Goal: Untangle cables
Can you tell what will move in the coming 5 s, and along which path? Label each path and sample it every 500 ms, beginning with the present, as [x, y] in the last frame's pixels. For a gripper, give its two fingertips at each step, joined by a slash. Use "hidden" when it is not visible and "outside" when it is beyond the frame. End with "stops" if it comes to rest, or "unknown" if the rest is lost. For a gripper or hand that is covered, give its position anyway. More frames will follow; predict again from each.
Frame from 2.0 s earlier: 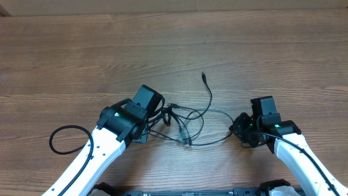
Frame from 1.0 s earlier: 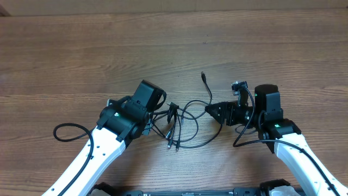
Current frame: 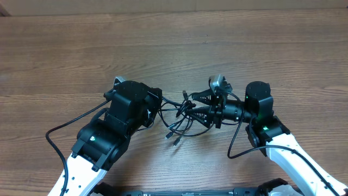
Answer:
robot's left gripper: [159, 90]/[159, 90] [156, 90]/[156, 90] [146, 97]/[147, 93] [146, 112]/[156, 93] [158, 101]/[167, 91] [158, 96]/[177, 89] [170, 97]/[184, 102] [171, 102]/[180, 108] [168, 101]/[177, 107] [172, 99]/[178, 103] [176, 100]/[176, 100]
robot's right gripper: [186, 111]/[191, 98] [187, 106]/[187, 105] [186, 104]/[186, 104] [187, 107]/[187, 107] [188, 106]/[188, 106] [188, 106]/[188, 105] [188, 105]/[188, 105] [189, 104]/[189, 104] [187, 105]/[187, 105] stops

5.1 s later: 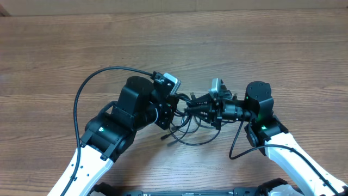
robot's left gripper: [177, 99]/[177, 100] [175, 102]/[176, 102] [175, 108]/[175, 108] [177, 109]/[177, 109] [176, 109]/[177, 109] [173, 107]/[173, 107] [172, 104]/[172, 104] [170, 101]/[171, 101] [169, 97]/[169, 97] [166, 95]/[166, 95] [162, 93]/[162, 93]
robot's right gripper: [186, 110]/[187, 104] [184, 125]/[186, 98] [184, 123]/[186, 102] [186, 109]/[186, 109] [185, 115]/[187, 103] [186, 110]/[187, 104] [187, 106]/[187, 105] [187, 105]/[187, 105] [187, 105]/[187, 105] [188, 109]/[188, 109] [188, 109]/[188, 109]

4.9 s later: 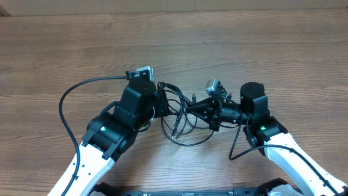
tangled black cables: [181, 113] [181, 115] [173, 126] [172, 125] [172, 114] [176, 116] [177, 115] [178, 114] [178, 113] [178, 115] [175, 117]
robot's left gripper: [163, 93]/[163, 93] [158, 99]/[159, 99] [139, 118]/[139, 117] [137, 115]/[137, 115] [154, 96]/[154, 96] [168, 100]/[168, 100] [171, 99]/[171, 99] [173, 97]/[173, 97] [174, 95]/[174, 95] [168, 95]/[168, 95] [151, 103]/[151, 103]
robot's right gripper: [188, 109]/[188, 109] [188, 109]/[188, 109] [188, 110]/[188, 110] [186, 113]/[189, 105] [185, 116]/[191, 100] [185, 115]/[191, 99] [188, 107]/[189, 105] stops

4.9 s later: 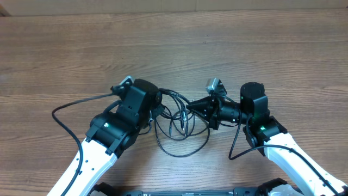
robot's left gripper: [153, 102]/[153, 102] [147, 103]/[147, 103] [149, 98]/[149, 98] [165, 98]/[165, 98] [171, 99]/[171, 99] [174, 98]/[174, 98] [177, 98]/[178, 98] [178, 98]/[178, 98] [176, 98]/[177, 98] [156, 99]/[156, 99] [145, 106]/[145, 105]
robot's right gripper: [189, 106]/[189, 106] [189, 106]/[189, 106] [184, 117]/[193, 95] [185, 115]/[193, 96] [189, 105]/[189, 104] [187, 108]/[190, 101] [187, 109]/[191, 100] [190, 103]/[190, 103] stops

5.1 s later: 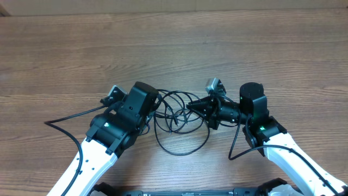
robot's left gripper: [144, 106]/[144, 106] [142, 106]/[142, 105] [154, 93]/[154, 93] [169, 94]/[169, 94] [175, 96]/[175, 96] [174, 96]/[175, 96] [159, 97]/[159, 97] [150, 104]/[150, 104] [145, 109]/[145, 109] [149, 101]/[149, 101] [161, 91]/[162, 91]
robot's right gripper: [189, 105]/[189, 105] [186, 111]/[192, 100] [184, 117]/[194, 95] [184, 115]/[195, 94] [190, 104]/[190, 103] [190, 104]/[190, 104] [190, 104]/[190, 104] [190, 104]/[190, 104] [190, 105]/[190, 105] [185, 115]/[195, 96] [184, 116]/[195, 95]

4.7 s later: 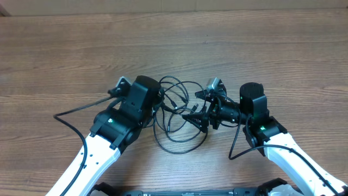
tangled black cables: [176, 110] [178, 110] [181, 110] [183, 111] [185, 110] [185, 109] [182, 111] [176, 115] [155, 101] [134, 87] [113, 73]
robot's left gripper: [154, 96]/[154, 96] [168, 89]/[168, 89] [180, 90]/[180, 90] [190, 92]/[190, 92] [196, 94]/[196, 94] [192, 90]/[192, 90] [192, 90]/[192, 90] [169, 91]/[169, 91] [165, 89]/[165, 89] [147, 52]/[147, 52] [73, 28]/[74, 28]
robot's right gripper: [184, 116]/[195, 95] [184, 115]/[195, 95] [185, 115]/[196, 94] [185, 114]/[195, 95] [185, 114]/[196, 95] [189, 106]/[189, 106] [184, 116]/[195, 95] [186, 111]/[200, 92] [190, 102]/[208, 89] [192, 101]/[211, 89] [193, 101]/[212, 89]

